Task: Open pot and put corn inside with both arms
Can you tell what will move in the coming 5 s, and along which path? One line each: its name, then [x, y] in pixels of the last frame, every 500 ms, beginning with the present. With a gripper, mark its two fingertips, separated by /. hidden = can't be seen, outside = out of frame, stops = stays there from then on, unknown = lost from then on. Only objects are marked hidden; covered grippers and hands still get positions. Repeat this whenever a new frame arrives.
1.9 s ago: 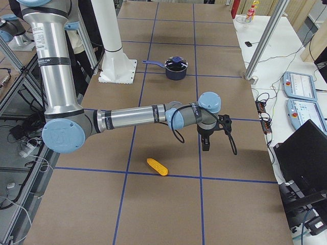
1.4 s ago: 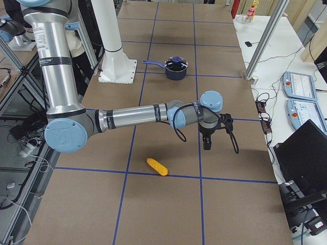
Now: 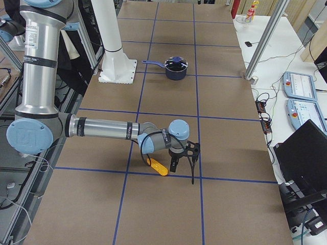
yellow corn cob: [157, 167] [157, 167] [157, 167] [157, 167] [156, 169] [155, 170] [154, 171] [155, 171] [158, 167] [168, 158] [183, 142]
robot's left gripper: [200, 2]/[199, 4] [198, 15]/[198, 17] [194, 23]/[196, 26] [192, 28]/[194, 31] [192, 30]/[193, 33] [192, 30]/[194, 34] [192, 31]/[194, 34] [192, 31]/[194, 34] [192, 33]/[193, 37] [189, 39]/[190, 44] [183, 47]/[185, 52]
robot's right gripper: [177, 154]/[174, 169] [172, 156]/[168, 171] [170, 157]/[165, 171] [168, 161]/[163, 175] [167, 161]/[162, 176] [162, 163]/[158, 178] [158, 165]/[154, 179] [157, 168]/[155, 176] [159, 164]/[158, 170] [172, 154]/[171, 160] [189, 136]/[187, 142]

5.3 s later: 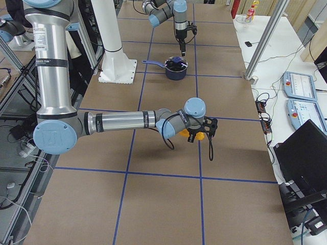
yellow corn cob: [192, 134] [193, 132] [195, 130] [196, 130] [199, 127] [203, 120] [205, 103] [204, 80] [197, 73] [189, 65] [182, 60]
glass lid with blue knob: [176, 63] [176, 63] [176, 63] [176, 63] [177, 61] [178, 57] [180, 49] [182, 38] hidden hidden hidden
robot's left gripper: [182, 50]/[183, 56] [179, 55]/[180, 62] [177, 57]/[178, 64] [177, 59]/[178, 64] [177, 59]/[178, 63] [178, 56]/[179, 60] [182, 43]/[181, 46] [184, 33]/[183, 37] [183, 30]/[181, 33] [183, 25]/[181, 28] [181, 25]/[179, 28]
robot's right gripper: [194, 132]/[193, 138] [197, 129]/[196, 135] [198, 128]/[197, 134] [199, 128]/[197, 134] [200, 127]/[198, 133] [203, 121]/[202, 127] [210, 103]/[209, 108] [207, 80]/[205, 85] [201, 68]/[199, 72] [192, 62]/[191, 67] [183, 60]/[182, 64]

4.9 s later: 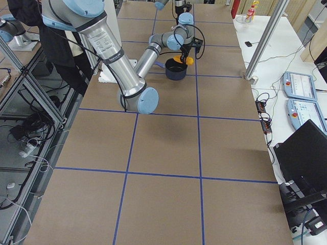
yellow corn cob: [183, 60] [177, 61] [172, 62] [171, 62] [170, 62] [171, 62] [172, 62] [173, 62] [177, 62] [178, 64] [177, 67]
robot's right gripper: [186, 60]/[184, 64] [177, 61]/[176, 65] [174, 62]/[173, 65] [174, 62]/[172, 65] [173, 62]/[172, 65] [172, 63]/[171, 66] [173, 63]/[171, 66] [174, 62]/[173, 66] [180, 61]/[179, 65] [180, 63]/[178, 66] [178, 61]/[176, 67]

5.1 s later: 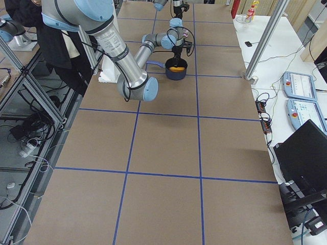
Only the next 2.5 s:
robot's left gripper: [181, 23]/[178, 27] [183, 16]/[181, 20] [186, 6]/[183, 9] outside/[185, 2] stops
robot's right gripper: [179, 60]/[176, 67] [194, 63]/[193, 72] [214, 84]/[215, 95] [217, 115]/[218, 130] [212, 135]/[212, 152] [205, 145]/[204, 163]

